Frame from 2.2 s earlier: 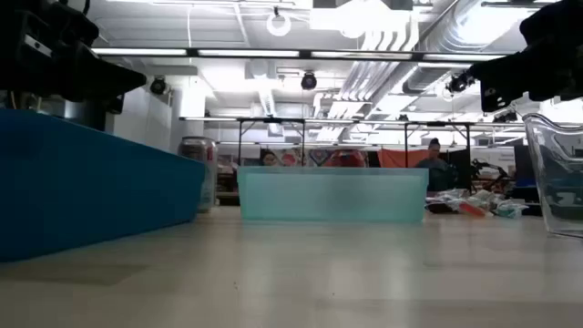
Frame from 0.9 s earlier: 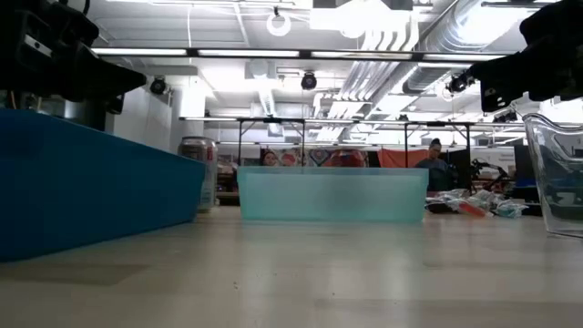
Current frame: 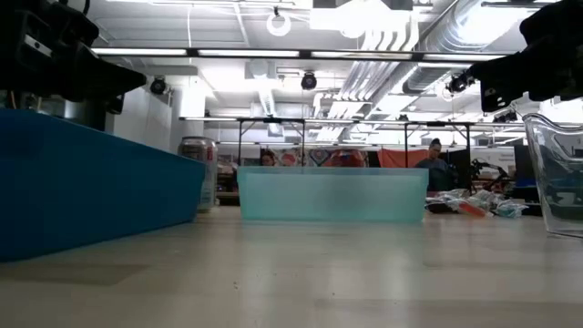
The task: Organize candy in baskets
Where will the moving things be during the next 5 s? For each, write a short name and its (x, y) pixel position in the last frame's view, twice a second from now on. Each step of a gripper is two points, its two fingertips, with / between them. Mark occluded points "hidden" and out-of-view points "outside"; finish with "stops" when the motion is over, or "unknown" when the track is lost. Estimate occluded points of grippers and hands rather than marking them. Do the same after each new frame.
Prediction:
robot's left gripper: (145, 83)/(145, 83) (145, 83)/(145, 83) (145, 83)/(145, 83) (145, 83)/(145, 83) (145, 83)/(145, 83) (145, 83)/(145, 83) (145, 83)/(145, 83) (145, 83)/(145, 83) outside (183, 43)/(183, 43) (149, 121)/(159, 122)

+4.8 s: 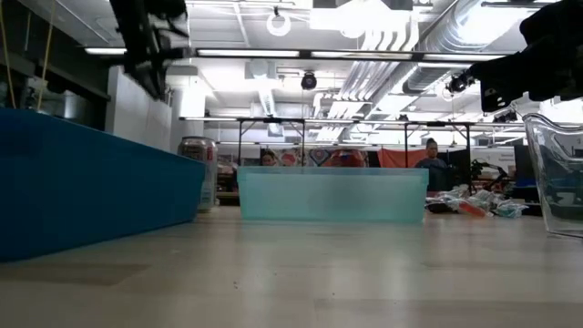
robot's left gripper: (157, 101)/(161, 100) (146, 144)/(164, 144) (121, 186)/(141, 186) (117, 194)/(133, 195) (161, 138)/(161, 138) (271, 78)/(271, 78) (301, 128)/(304, 123) (274, 39)/(278, 23) (226, 8)/outside outside outside
robot's right gripper: (470, 74)/(470, 74) (470, 74)/(470, 74) (470, 74)/(470, 74) (470, 74)/(470, 74) (470, 74)/(470, 74) (470, 74)/(470, 74) (470, 74)/(470, 74) (462, 76)/(462, 76) outside (451, 104)/(456, 107) (457, 179)/(473, 180)

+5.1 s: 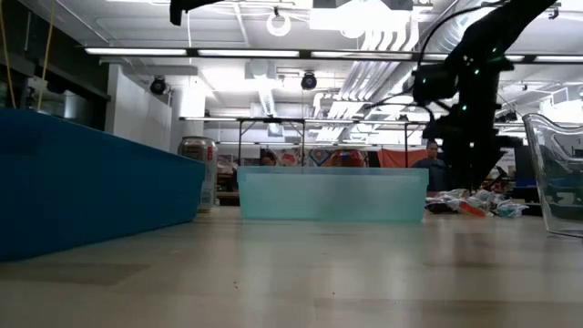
orange-red wrapped candy: (472, 209) (474, 208) (440, 168) (375, 123) (355, 165) (353, 213) stops
robot's left gripper: outside (224, 0)/outside (223, 2)/outside (223, 2)/outside (223, 2)/outside (220, 34)/(226, 21) (152, 111)/(167, 110) (125, 172)/(136, 175) (123, 197)/(131, 202) (136, 182)/(136, 182) (215, 41)/(215, 41)
robot's right gripper: (458, 187)/(474, 188) (453, 208)/(467, 208) (450, 177)/(451, 177) (361, 99)/(361, 100) (348, 132)/(354, 139) (344, 97)/(354, 108) (350, 82)/(358, 96) (353, 69)/(361, 84) (353, 69)/(362, 84) (353, 69)/(362, 84) (341, 54)/(349, 71)

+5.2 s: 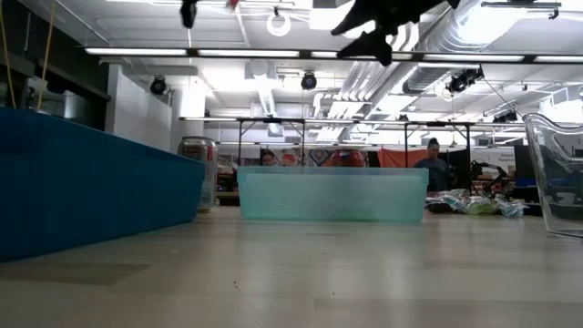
red and white wrapped candy: (232, 2) hidden (292, 25) (320, 120) (312, 211) stops
robot's left gripper: outside outside (299, 8)/(299, 8) (324, 109)/(324, 108) (316, 88)/(319, 72) outside outside outside stops
robot's right gripper: (332, 35)/(337, 55) (334, 1)/(335, 25) outside/(371, 10) outside/(384, 13) outside/(387, 19) outside/(375, 19) (425, 86)/(441, 93) (475, 172)/(494, 166) (469, 198)/(479, 192) (485, 216)/(491, 209) (470, 186)/(470, 186)

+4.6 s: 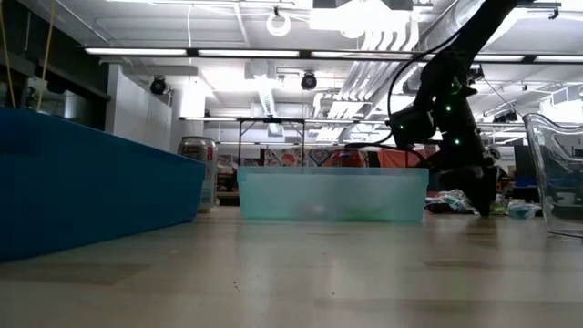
green wrapped candy: (489, 209) (486, 209) (487, 209) (488, 209) (455, 151) (367, 22) (352, 29) (328, 70) (345, 124) (362, 178) (372, 211)
robot's right gripper: (486, 216)/(491, 210) (469, 177)/(470, 177) (480, 191)/(488, 188) (489, 211)/(497, 207) (454, 161)/(454, 161) (370, 16)/(370, 16) (359, 24)/(359, 24) (333, 77)/(333, 77) (349, 157)/(349, 157) (356, 193)/(357, 193) (359, 193)/(364, 196)

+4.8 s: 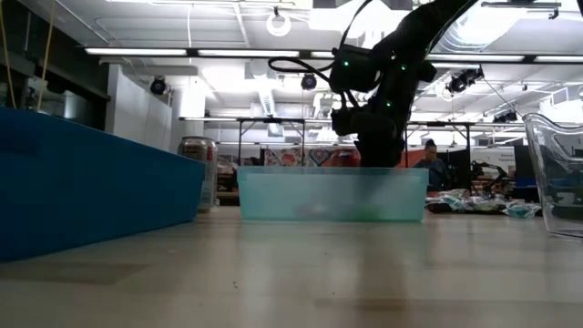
small pale wrapped candy: hidden hidden hidden hidden hidden hidden hidden (227, 121) (255, 53) (279, 9) (288, 13)
robot's left gripper: outside outside outside outside (193, 131)/(207, 128) (199, 185)/(212, 183) (196, 206)/(207, 207) (209, 174)/(210, 174) (259, 44)/(259, 44) (296, 5)/(296, 5) (295, 6)/(295, 6)
robot's right gripper: (361, 195)/(364, 196) (337, 127)/(343, 135) (351, 33)/(358, 49) (350, 24)/(356, 41) (351, 26)/(357, 44) (353, 32)/(361, 50) (353, 33)/(362, 51) (353, 34)/(362, 51) (353, 31)/(360, 49) (355, 15)/(357, 37) outside/(349, 22)

